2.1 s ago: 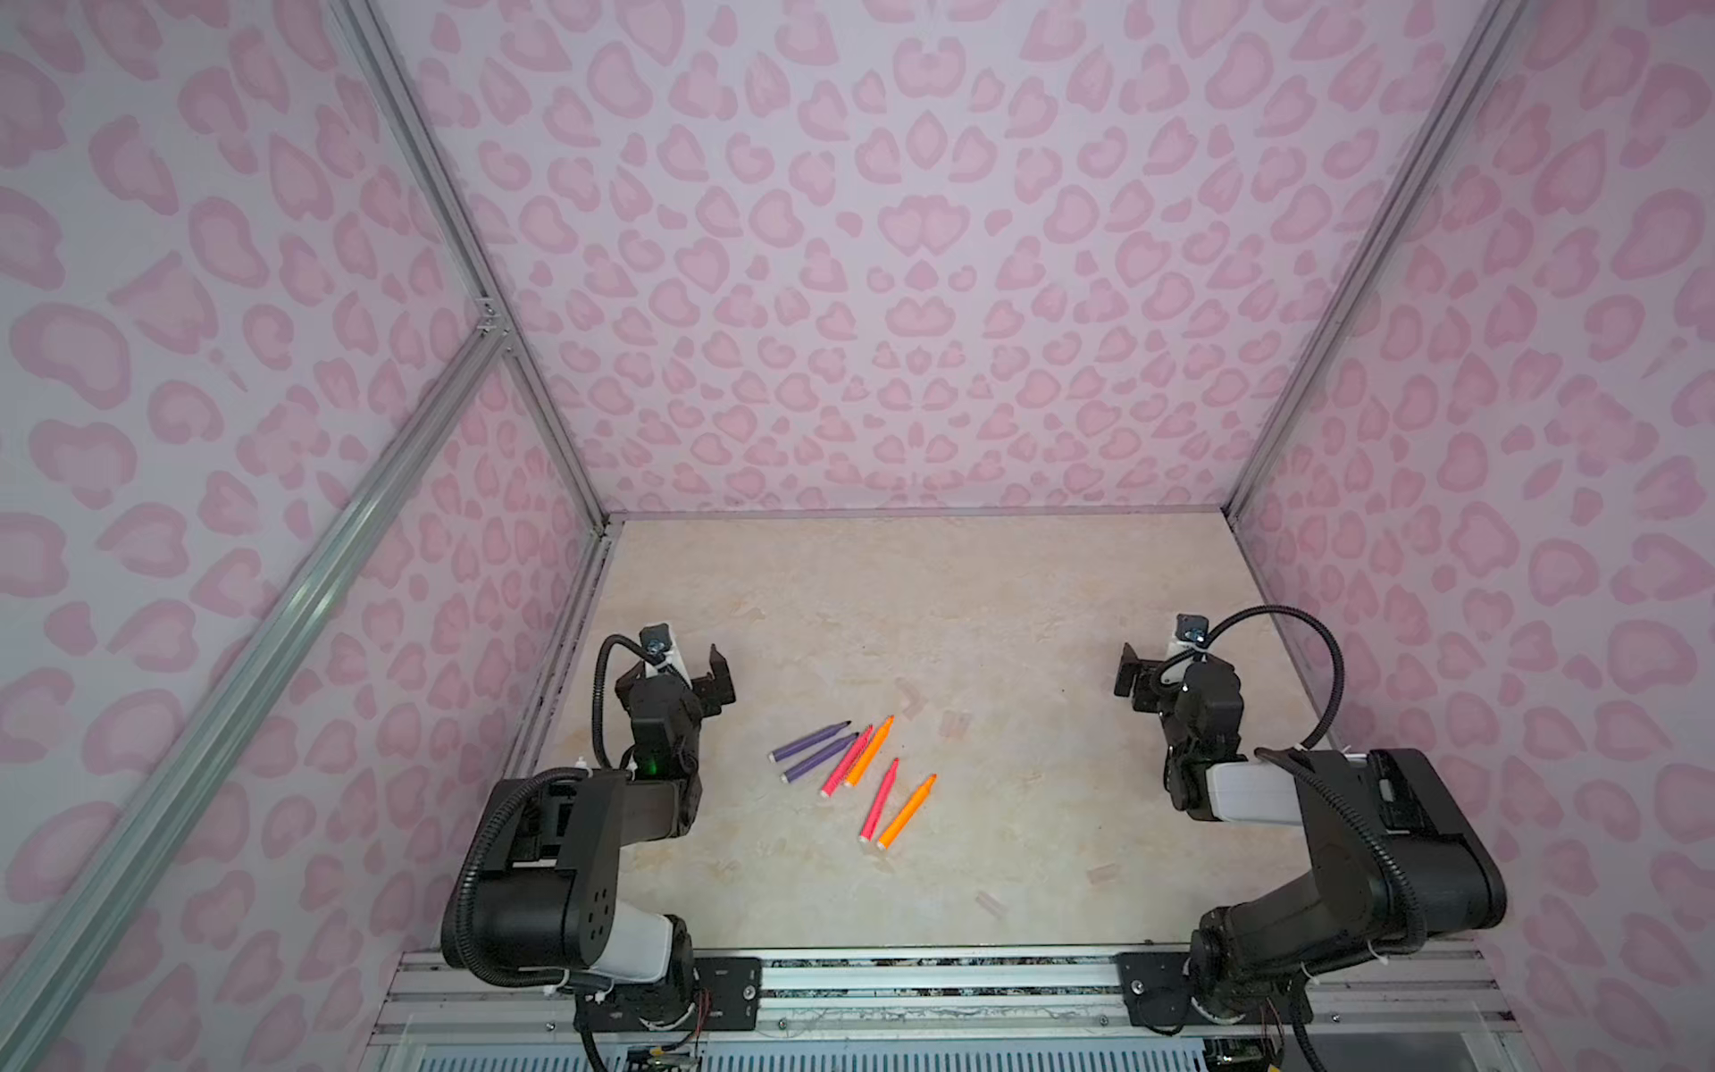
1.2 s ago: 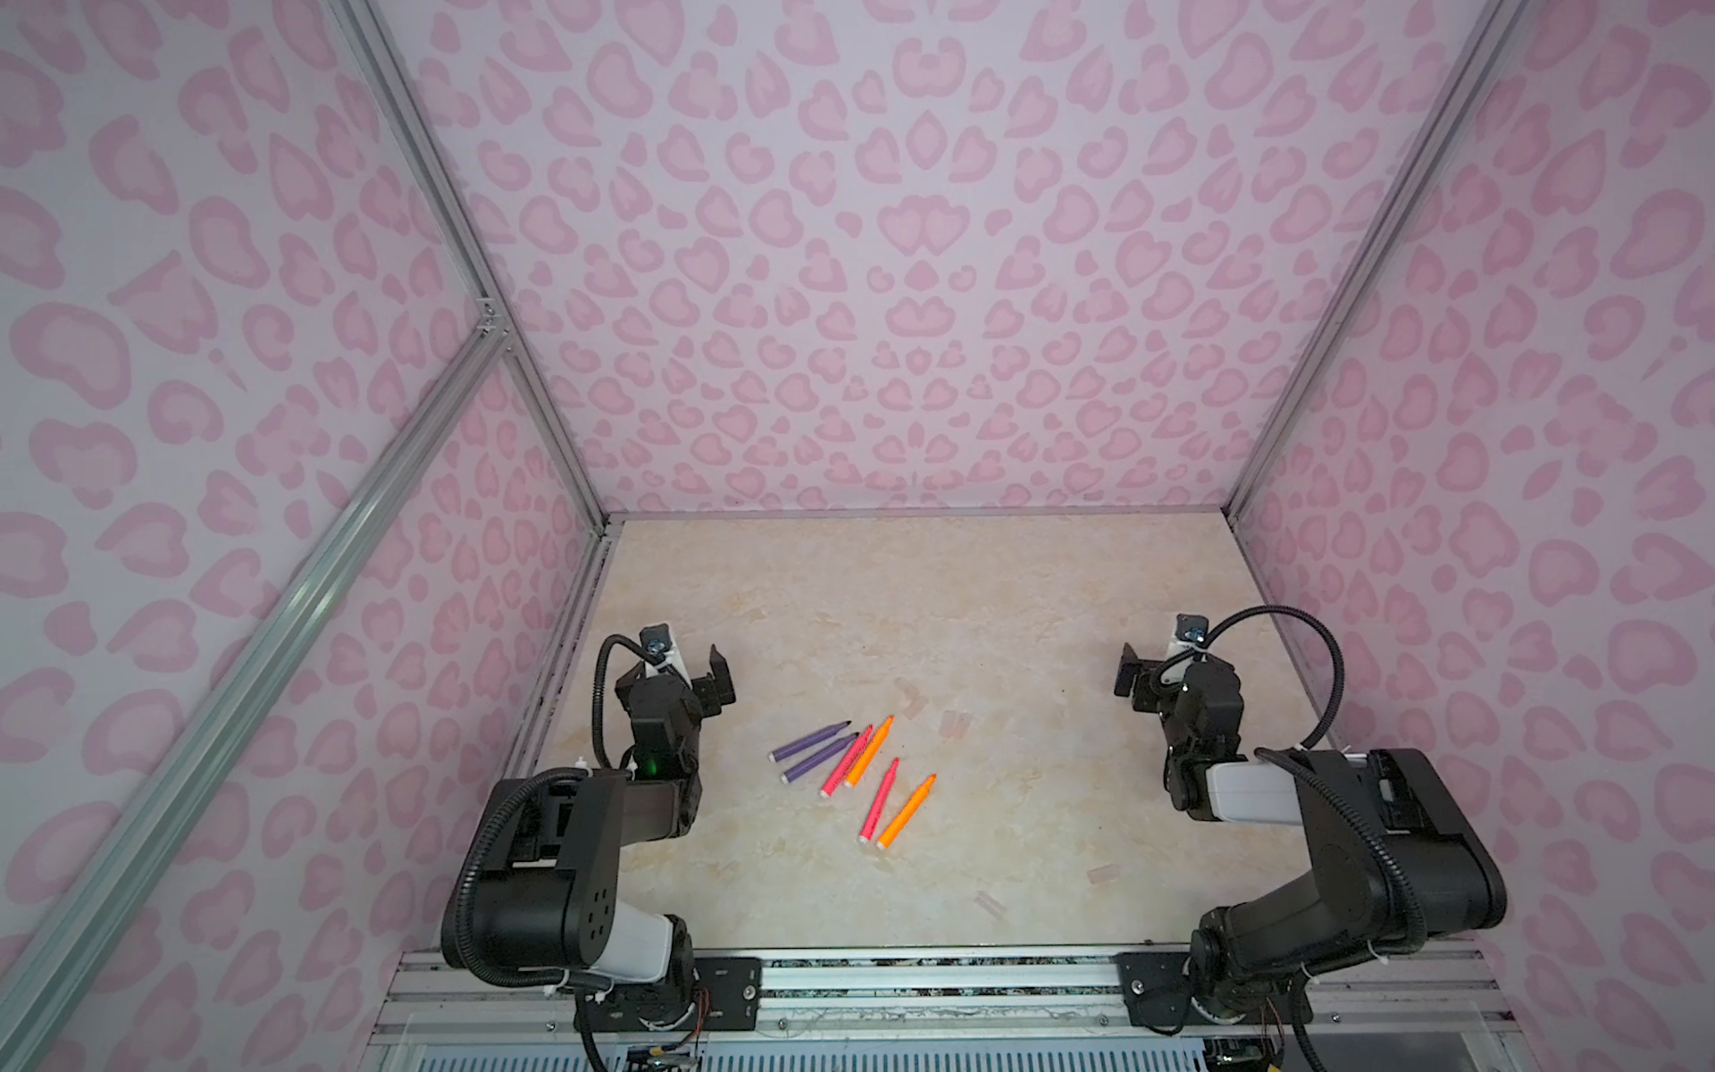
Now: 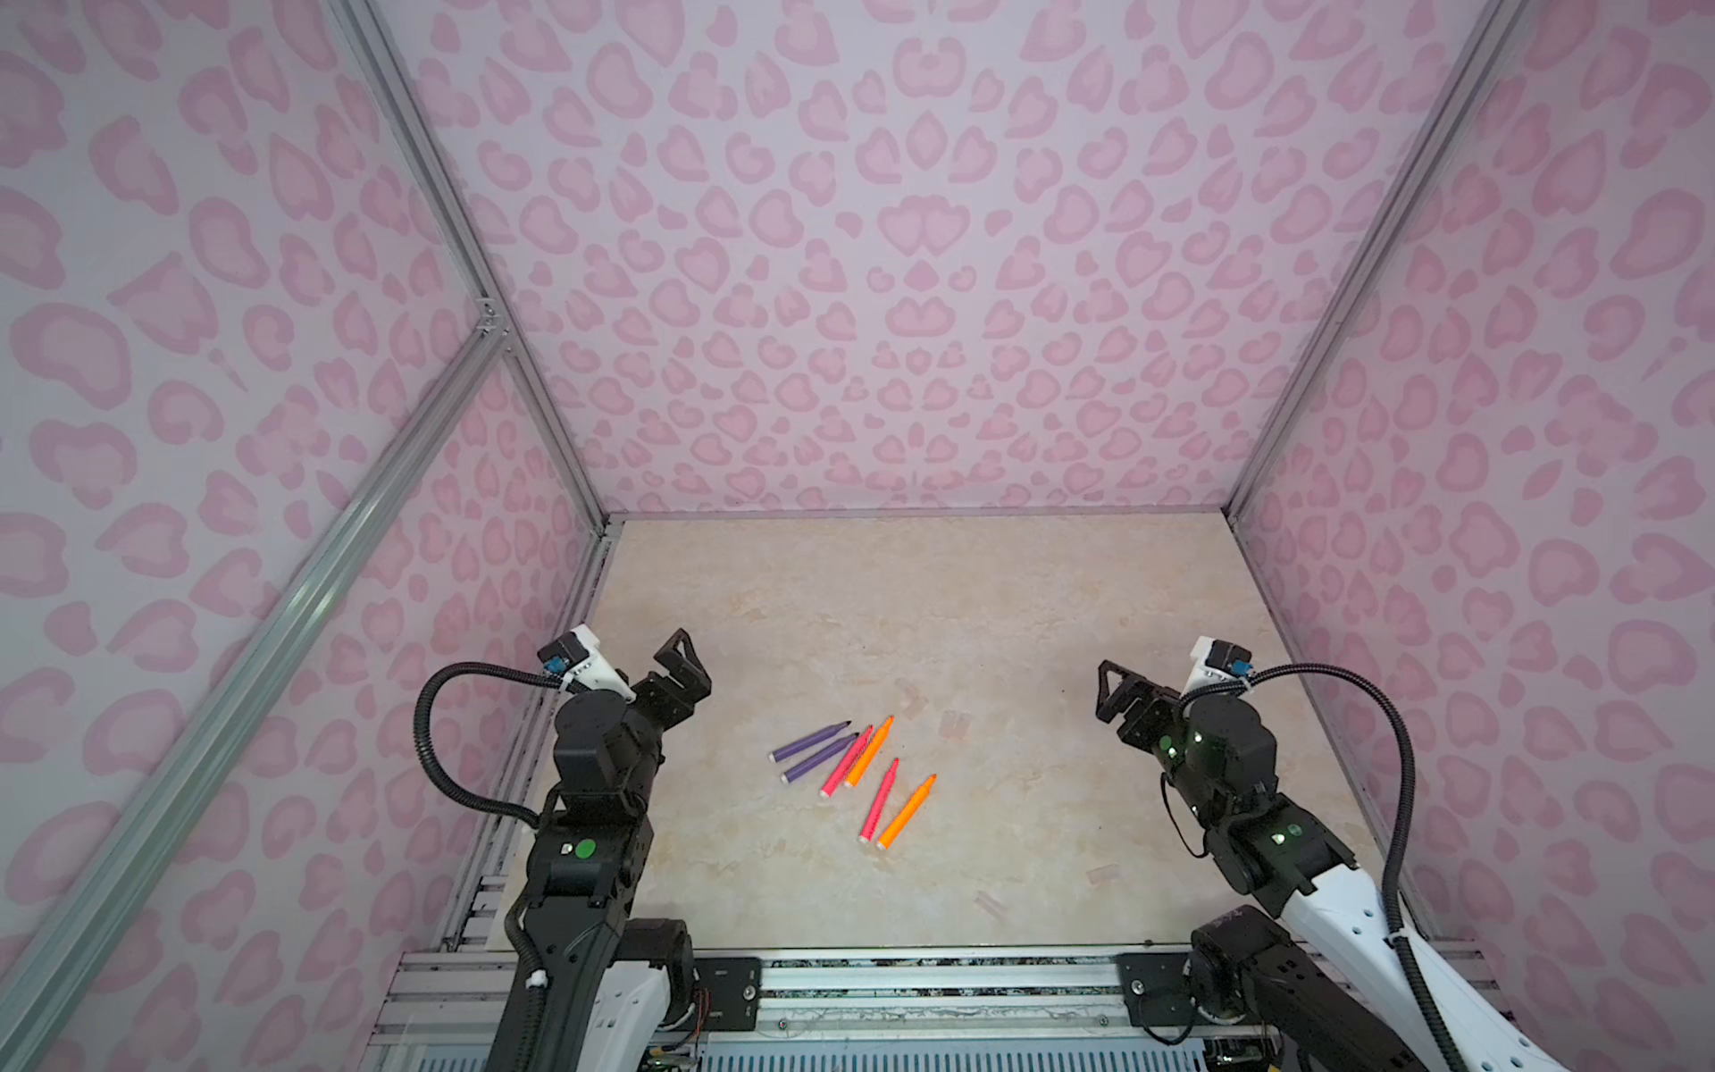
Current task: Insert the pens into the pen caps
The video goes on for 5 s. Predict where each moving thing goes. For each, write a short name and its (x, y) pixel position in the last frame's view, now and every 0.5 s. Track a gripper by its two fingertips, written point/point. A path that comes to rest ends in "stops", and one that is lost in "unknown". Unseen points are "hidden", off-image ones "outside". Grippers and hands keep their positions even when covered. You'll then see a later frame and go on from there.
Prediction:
orange pen: (908, 809) (908, 809) (908, 809) (908, 809) (908, 809) hidden hidden hidden (922, 753) stops
robot's left gripper: (624, 669)/(683, 633) (687, 681)/(742, 675) (781, 737)/(823, 747) (864, 795)/(907, 816) (903, 790)/(937, 807) (897, 799)/(926, 815) (898, 809)/(921, 822) (908, 812)/(914, 815) (919, 762)/(925, 765) stops
robot's right gripper: (1104, 664)/(1160, 689) (1044, 663)/(1095, 679) (1023, 664)/(1067, 675) (1014, 667)/(1056, 676) (1031, 678)/(1071, 687) (1043, 682)/(1084, 691) (1056, 694)/(1095, 704) (1057, 693)/(1096, 704) (1016, 705)/(1056, 712) (920, 723)/(956, 719) (912, 723)/(935, 722)

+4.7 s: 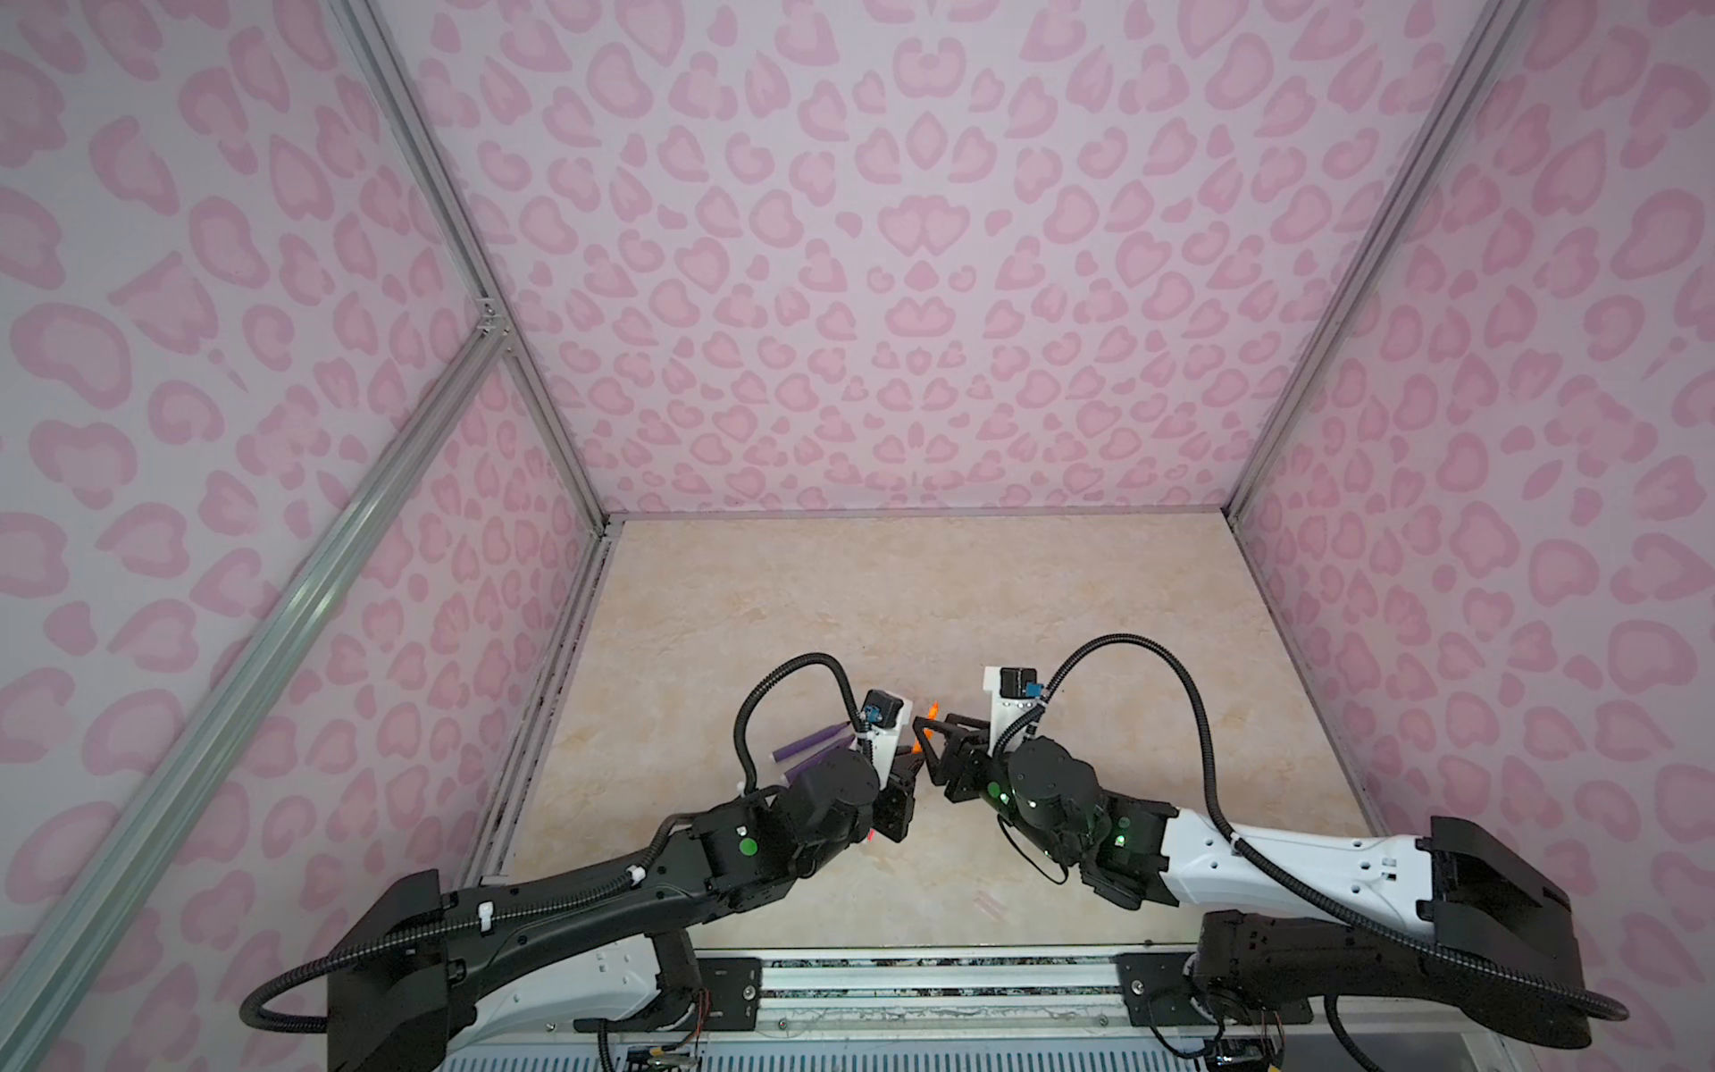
orange pen: (919, 748) (919, 746) (921, 747) (922, 746) (870, 709) (782, 689) (780, 718) stops
robot's left gripper: (915, 752)/(922, 756) (916, 751)/(923, 755) (918, 750)/(930, 757) (920, 747)/(936, 756) (887, 720)/(897, 723) (785, 696)/(795, 696) (781, 722)/(792, 723) stops
robot's right gripper: (915, 722)/(945, 719) (912, 723)/(925, 723) (919, 724)/(924, 724) (920, 723)/(925, 723) (914, 722)/(948, 725) (957, 839)/(960, 838) (961, 931)/(962, 931) (981, 931)/(983, 930) (1009, 883)/(1010, 883) (1015, 876)/(1034, 875) (1046, 829)/(1090, 838)

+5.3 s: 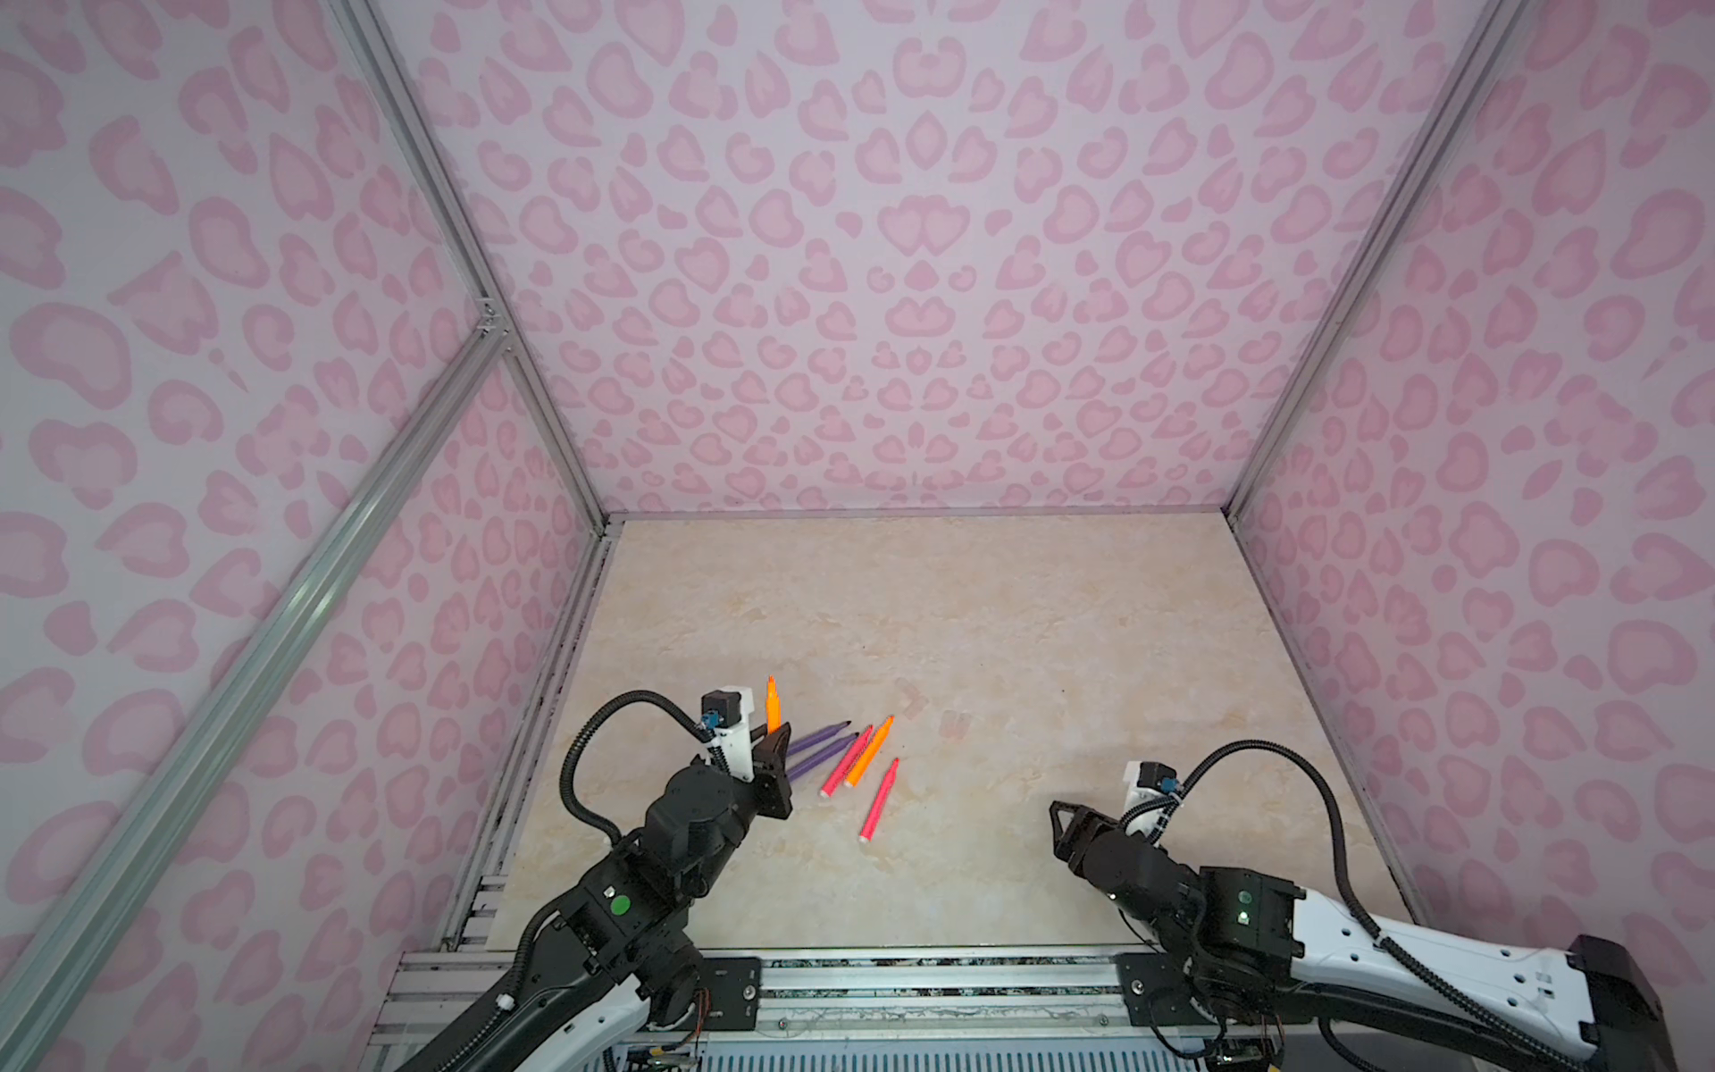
robot's right gripper: (1053, 808)/(1095, 825) (1044, 814)/(1089, 832) (1050, 809)/(1103, 828) (1063, 791)/(1117, 813) (1080, 771)/(1132, 798) (1061, 759)/(1112, 783) (1009, 731)/(1059, 746) (994, 726)/(1048, 734) (1004, 760)/(1061, 760) (1004, 768)/(1048, 766) (1011, 770)/(1042, 769)

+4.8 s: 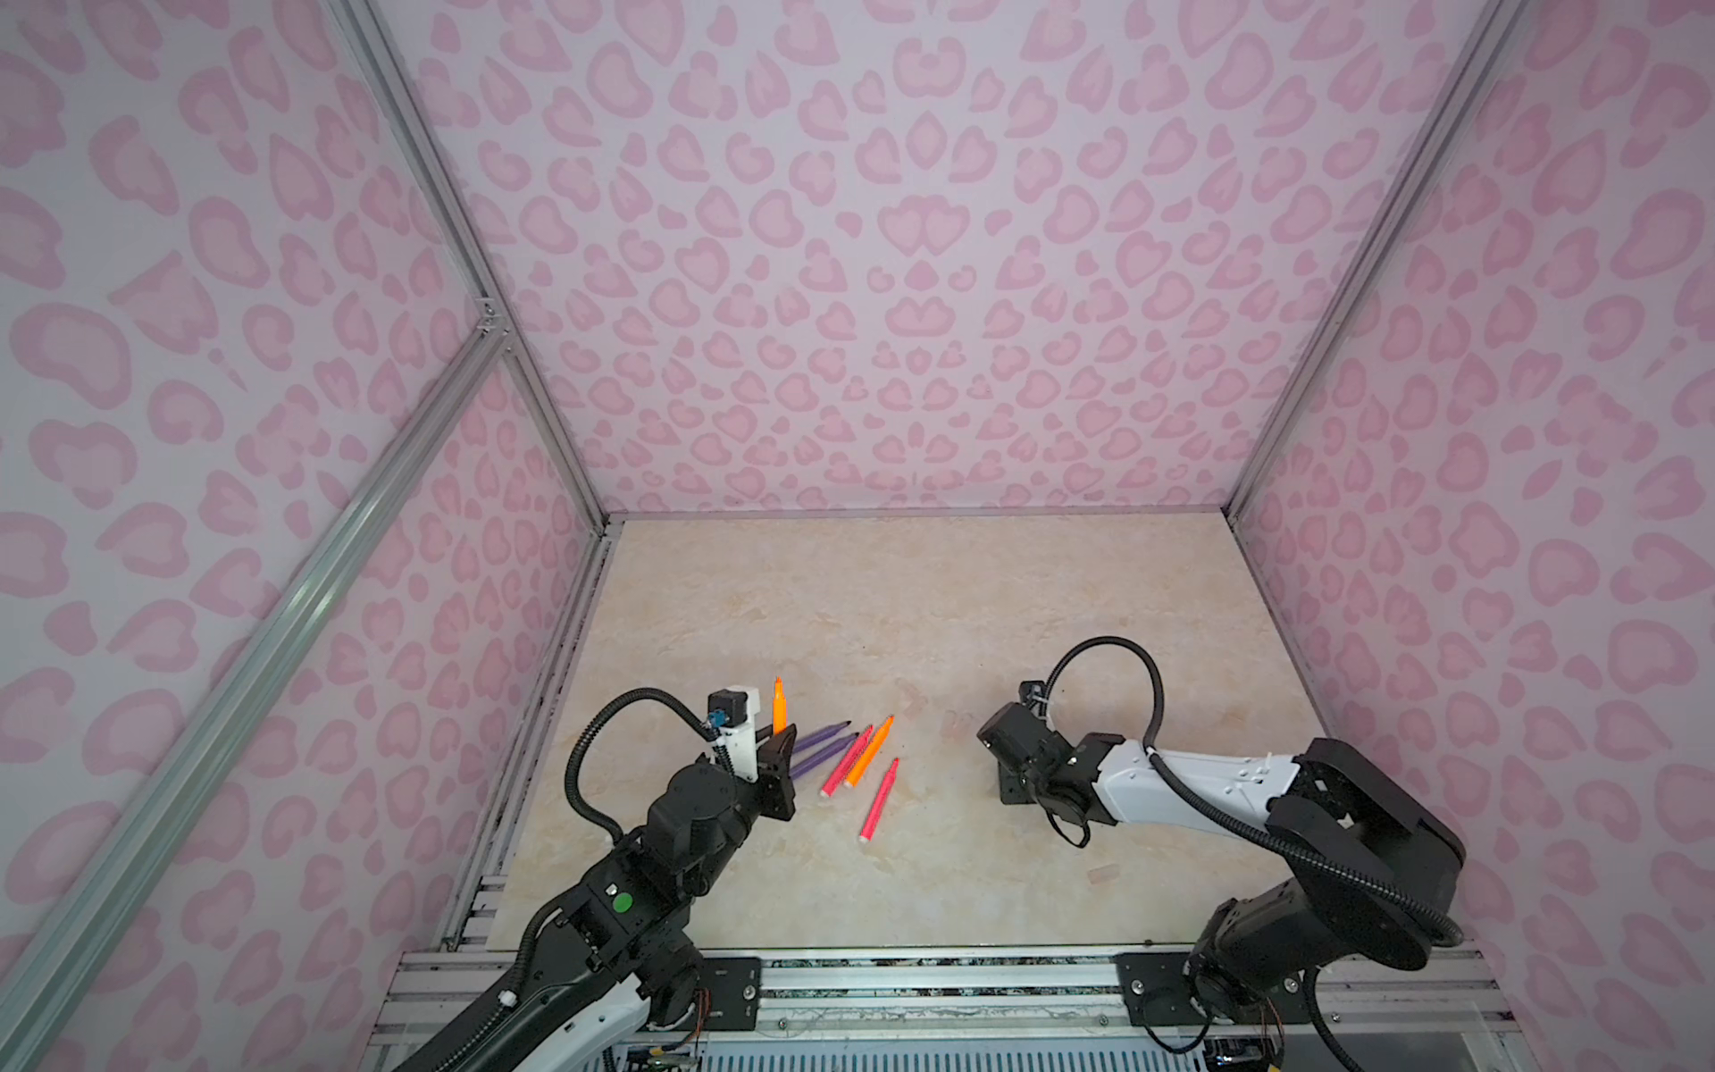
orange pen: (780, 721) (780, 721) (787, 723) (796, 726) (844, 737) (908, 783) (950, 762) (963, 750) stops
translucent pen cap: hidden hidden hidden hidden hidden (1024, 694) (1006, 682) (997, 676) (977, 681) stops
robot's left gripper: (783, 725)/(793, 727) (783, 724)/(794, 726) (784, 724)/(795, 725) (804, 732)/(814, 735) (857, 747)/(865, 751) (920, 787)/(927, 795) (962, 769)/(970, 775) (974, 758)/(983, 763) (977, 755)/(985, 761) (969, 755)/(978, 760) (962, 751)/(971, 756)
robot's right gripper: (1009, 769)/(1043, 767) (1012, 766)/(1041, 766) (1021, 762)/(1038, 762) (1037, 762)/(1045, 763) (1037, 711)/(1044, 712) (1022, 685)/(1027, 686) (1005, 674)/(1009, 674) (998, 667)/(1001, 667) (976, 670)/(981, 670) (969, 675)/(973, 675) (964, 677)/(968, 677)

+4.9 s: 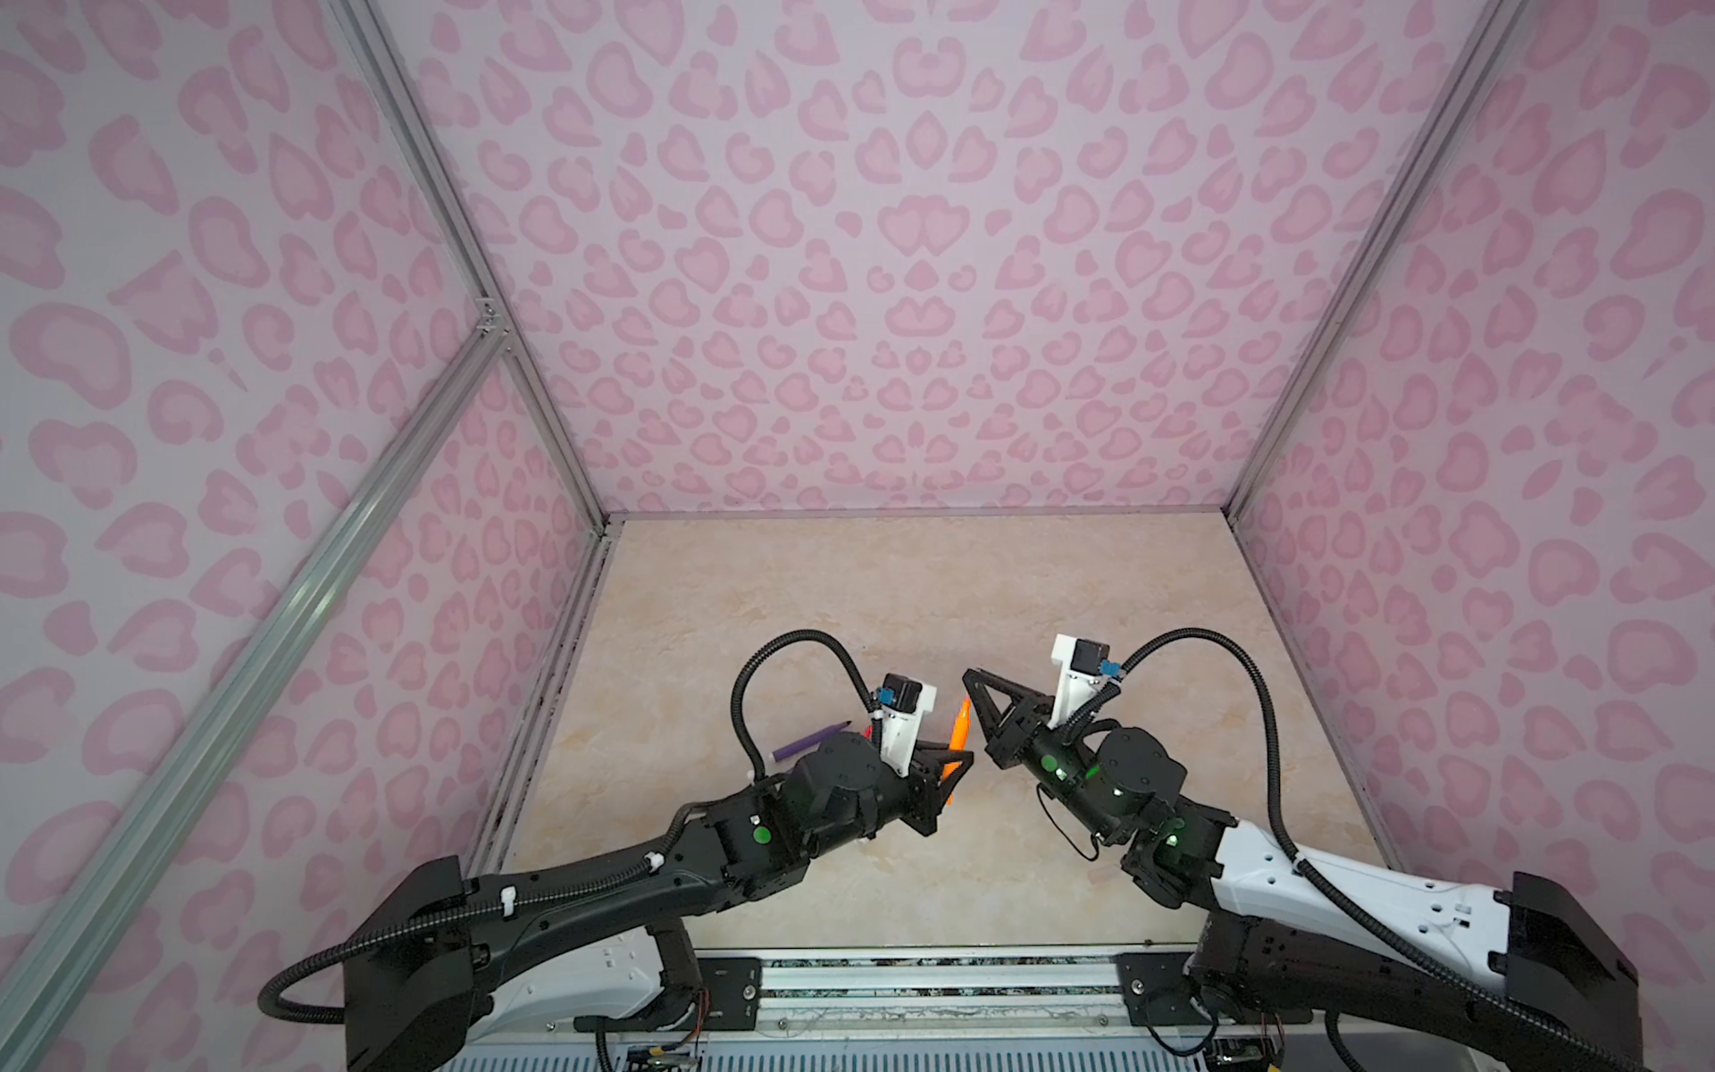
orange pen: (954, 745) (951, 745) (946, 745) (944, 739) (943, 737) (941, 739) (938, 742) (927, 745) (918, 753) (915, 757) hidden
translucent pen cap: (967, 686) (962, 697) (957, 697) (955, 693) (954, 691) (952, 693) (950, 697) (943, 701) (939, 710) (939, 714) hidden
robot's left gripper: (963, 751)/(972, 755) (959, 747)/(968, 753) (955, 747)/(963, 753) (955, 738)/(964, 743) (953, 736)/(962, 742) (951, 735)/(960, 741) (943, 743)/(952, 749) (926, 733)/(935, 739) (924, 737)/(931, 744) (926, 744)/(933, 751) (893, 694)/(902, 698)
robot's right gripper: (966, 676)/(970, 676) (961, 689)/(965, 688) (956, 691)/(960, 689) (944, 670)/(972, 663) (921, 652)/(947, 650) (930, 657)/(933, 657) (929, 678)/(933, 678) (922, 678)/(926, 678) (916, 683)/(920, 682) (917, 688)/(920, 686) (907, 699)/(928, 691)

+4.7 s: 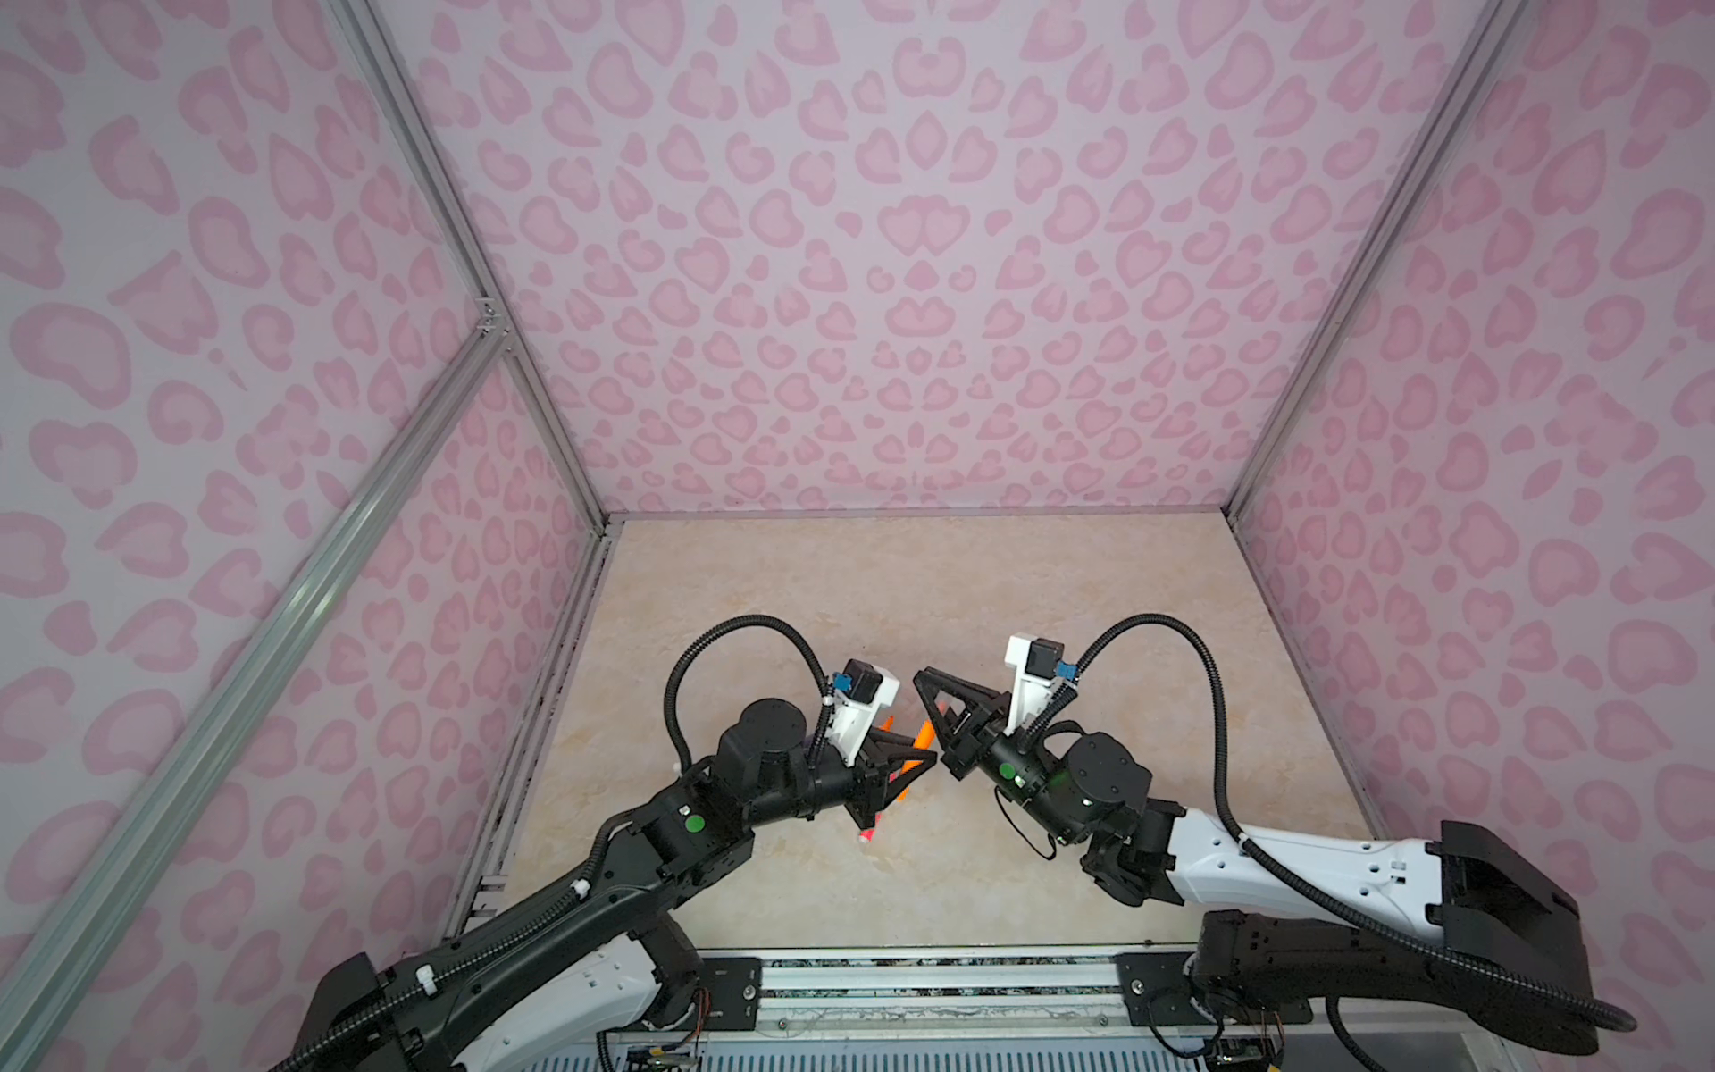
orange pen: (914, 756) hidden hidden hidden hidden hidden hidden (1016, 766) stops
translucent pen cap: (938, 713) hidden hidden hidden hidden hidden hidden (1029, 732) stops
robot's left gripper: (923, 739)/(929, 746) (873, 685)/(883, 688) (929, 696)/(938, 698) (987, 747)/(997, 750) (1015, 767)/(1025, 771) (1011, 761)/(1031, 771) (981, 724)/(1015, 742) (850, 765)/(886, 781) (854, 785)/(886, 798) (868, 793)/(896, 806) (878, 796)/(892, 802)
robot's right gripper: (914, 683)/(918, 681) (921, 682)/(964, 671) (1093, 670)/(1149, 690) (1170, 702)/(1226, 739) stops

